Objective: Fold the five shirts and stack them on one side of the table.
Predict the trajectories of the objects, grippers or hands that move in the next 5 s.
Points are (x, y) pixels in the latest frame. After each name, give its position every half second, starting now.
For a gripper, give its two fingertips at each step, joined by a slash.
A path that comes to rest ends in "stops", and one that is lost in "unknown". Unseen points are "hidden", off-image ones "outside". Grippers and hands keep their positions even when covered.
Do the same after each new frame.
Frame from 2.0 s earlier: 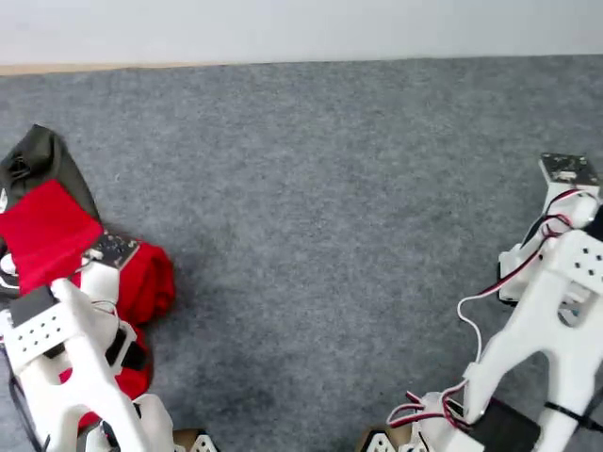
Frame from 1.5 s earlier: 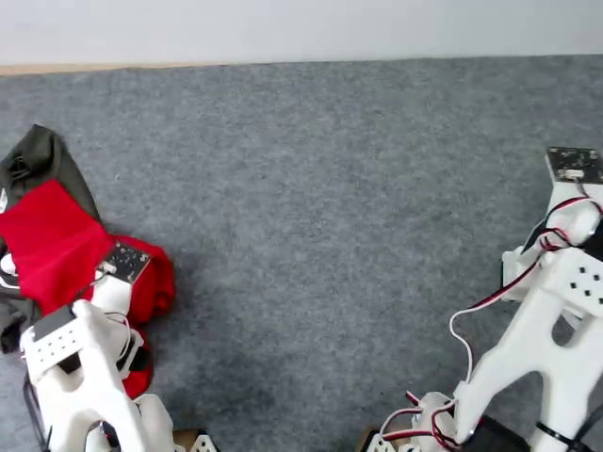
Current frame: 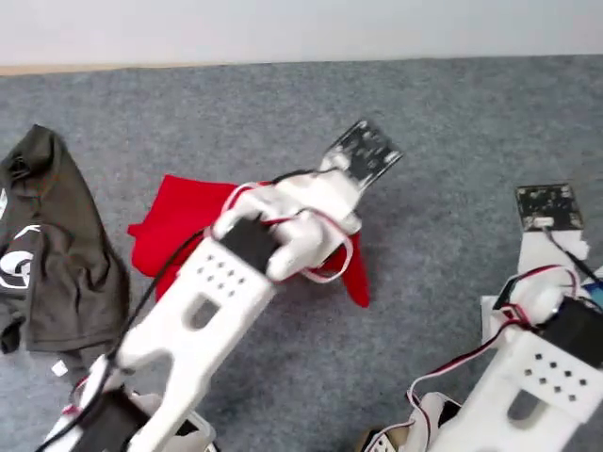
left gripper: (314, 251)/(321, 257) (258, 224)/(276, 223) (201, 196)/(231, 190) (163, 183)/(196, 174) (151, 194)/(176, 186) (149, 196)/(173, 189) (153, 202)/(174, 196) (172, 236)/(201, 254) (175, 266)/(203, 285) (177, 296)/(204, 315) (179, 326)/(206, 346)
right gripper: (492, 337)/(507, 339) (458, 326)/(477, 323) (424, 314)/(447, 306) (394, 306)/(419, 294) (372, 303)/(397, 287) (366, 299)/(379, 291) (367, 240)/(376, 235) (390, 193)/(399, 189) stops

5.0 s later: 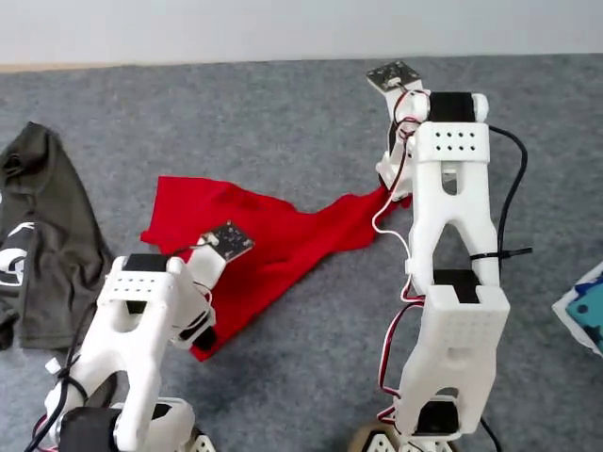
red T-shirt: (247, 250) (247, 249) (248, 248) (249, 247) (269, 211) (287, 184) (301, 171) (286, 220) (303, 259) (287, 281) (351, 244)
left gripper: (179, 326)/(206, 346) (184, 326)/(205, 341) (188, 327)/(203, 337) (193, 328)/(202, 332) (174, 225)/(181, 231) (136, 132)/(146, 142) (75, 66)/(92, 89) (9, 106)/(30, 137) (0, 165)/(0, 198) (0, 179)/(0, 207) (96, 145)/(115, 161)
right gripper: (390, 193)/(399, 189) (390, 193)/(399, 189) (390, 193)/(399, 189) (390, 193)/(399, 189) (410, 154)/(419, 150) (460, 133)/(472, 125) (530, 148)/(546, 131) (601, 185)/(601, 155) (601, 217)/(601, 184) (601, 239)/(601, 207) (580, 158)/(592, 129)

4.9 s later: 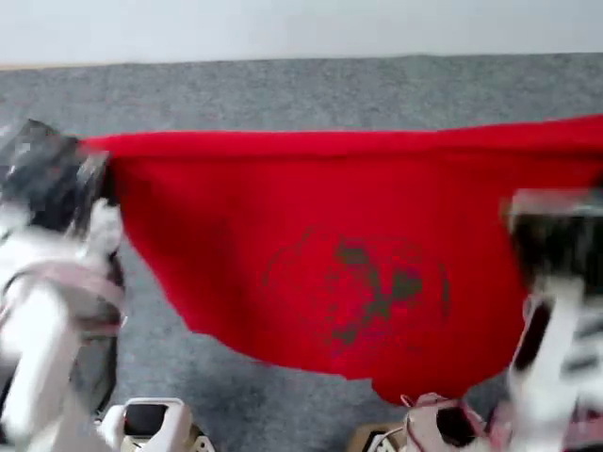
red T-shirt: (356, 247) (332, 232) (318, 262) (318, 262) (318, 262) (318, 262) (318, 262) (318, 262) (320, 259) (326, 256) (326, 257)
left gripper: (80, 144)/(102, 162) (160, 150)/(170, 156) (181, 157)/(189, 163) (183, 199)/(192, 205) (186, 221)/(194, 227) (186, 226)/(194, 232) (186, 226)/(194, 232) (187, 230)/(195, 235) (186, 224)/(194, 229) (204, 226)/(213, 233) (207, 230)/(217, 236)
right gripper: (599, 167)/(601, 134) (502, 125)/(546, 109) (480, 157)/(546, 136) (407, 209)/(450, 193) (347, 234)/(383, 220) (341, 252)/(374, 235) (347, 252)/(376, 237) (334, 246)/(348, 239) (344, 230)/(354, 225) (357, 226)/(367, 221) (344, 229)/(353, 224)

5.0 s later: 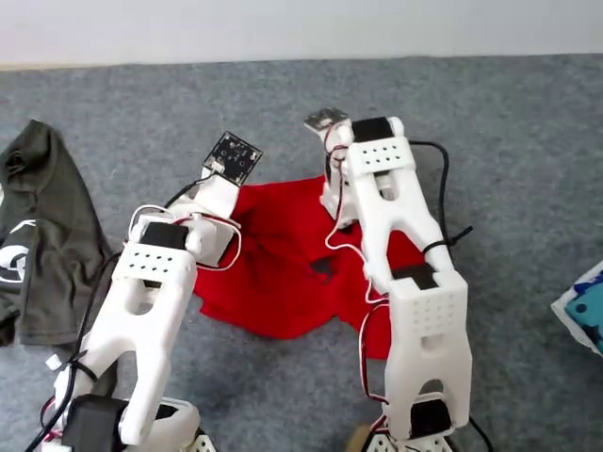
red T-shirt: (326, 257) (325, 258) (325, 239) (325, 220) (337, 203) (396, 190) (353, 228) (334, 281) (363, 259) (356, 235) (345, 206)
left gripper: (207, 230)/(217, 236) (208, 233)/(218, 239) (204, 185)/(213, 192) (199, 138)/(209, 144) (202, 90)/(212, 98) (230, 39)/(244, 55) (134, 45)/(150, 74) (84, 116)/(103, 153) (187, 135)/(201, 151) (214, 119)/(223, 126) (215, 95)/(224, 102)
right gripper: (344, 229)/(353, 224) (331, 234)/(340, 229) (372, 186)/(382, 182) (414, 139)/(424, 135) (459, 95)/(470, 89) (518, 62)/(535, 50) (599, 198)/(601, 174) (601, 245)/(601, 217) (507, 153)/(526, 141) (478, 105)/(489, 99) (466, 81)/(476, 76)

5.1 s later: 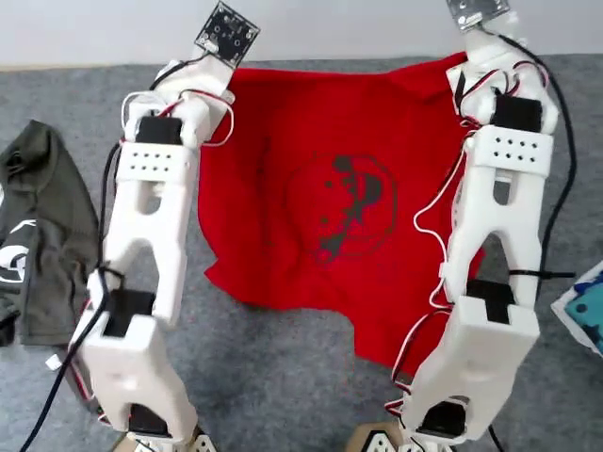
red T-shirt: (343, 200) (337, 173) (356, 185) (355, 218) (355, 229) (356, 235) stops
left gripper: (215, 90)/(224, 97) (224, 58)/(233, 65) (256, 81)/(264, 89) (234, 133)/(241, 140) (224, 158)/(231, 166) (217, 176)/(223, 185) (217, 178)/(223, 186) (209, 172)/(221, 195) (176, 155)/(189, 177) (177, 150)/(192, 171) (200, 155)/(217, 173)
right gripper: (464, 76)/(474, 72) (464, 58)/(474, 54) (477, 76)/(486, 72) (461, 148)/(470, 143) (446, 215)/(454, 210) (431, 282)/(439, 277) (405, 299)/(414, 294) (401, 304)/(427, 291) (401, 291)/(430, 278) (417, 284)/(444, 272) (442, 281)/(467, 271)

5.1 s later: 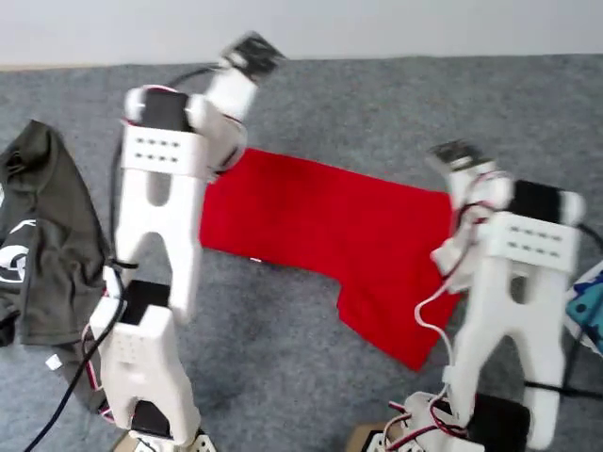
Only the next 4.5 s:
red T-shirt: (353, 238) (353, 238) (353, 238) (353, 238) (353, 238) (353, 237) (345, 228) (340, 222) (344, 226) (347, 228)
left gripper: (204, 155)/(222, 173) (315, 218)/(327, 242) (373, 292)/(377, 317) (380, 308)/(383, 327) (387, 323)/(389, 337) (394, 339)/(396, 347) (403, 299)/(405, 307) (407, 271)/(409, 279) (414, 294)/(416, 301) (413, 295)/(415, 310)
right gripper: (448, 281)/(472, 271) (530, 303)/(553, 306) (563, 330)/(581, 341) (566, 333)/(584, 344) (568, 336)/(586, 347) (571, 339)/(588, 350) (571, 339)/(588, 350) (566, 333)/(583, 345) (562, 330)/(580, 341) (562, 330)/(580, 341)

